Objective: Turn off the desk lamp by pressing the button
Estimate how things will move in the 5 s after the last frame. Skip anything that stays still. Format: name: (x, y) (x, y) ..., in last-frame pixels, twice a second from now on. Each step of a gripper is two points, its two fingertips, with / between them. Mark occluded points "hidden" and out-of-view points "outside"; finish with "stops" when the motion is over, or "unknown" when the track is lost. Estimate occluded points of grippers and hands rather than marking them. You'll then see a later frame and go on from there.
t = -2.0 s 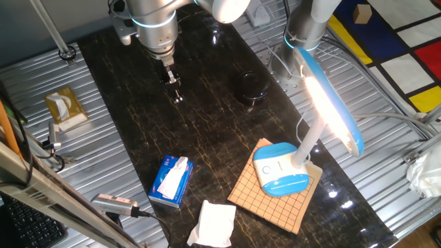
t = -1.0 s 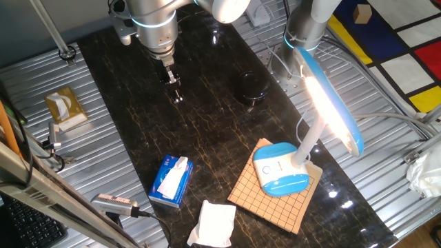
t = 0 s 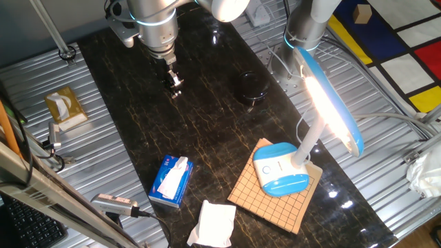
gripper: (174, 96)/(166, 86) (170, 91)/(170, 91) (171, 91)/(171, 91) (171, 98)/(171, 98) (171, 105)/(171, 105) stops

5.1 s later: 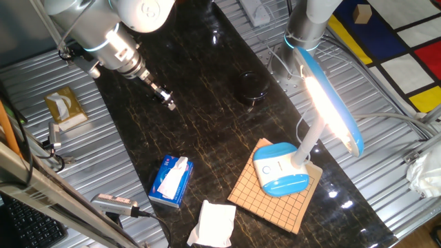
gripper: (172, 106)/(172, 106) (172, 106)/(172, 106) (180, 114)/(180, 114) (210, 132)/(210, 132) (232, 148)/(232, 148) (232, 150)/(232, 150) (232, 150)/(232, 150) (232, 150)/(232, 150) (232, 149)/(232, 149) (251, 158)/(251, 158) (266, 164)/(266, 164)

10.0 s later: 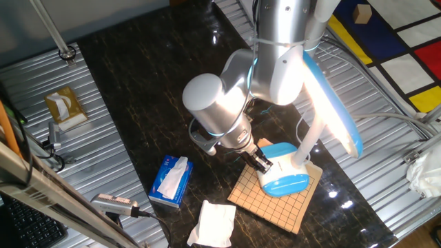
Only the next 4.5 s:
gripper: (264, 171)/(264, 171) (266, 170)/(266, 170) (267, 169)/(267, 169) (266, 170)/(266, 170) (267, 169)/(267, 169) (262, 163)/(262, 163) (249, 157)/(249, 157) (243, 156)/(243, 156) (238, 143)/(238, 143) (238, 136)/(238, 136)

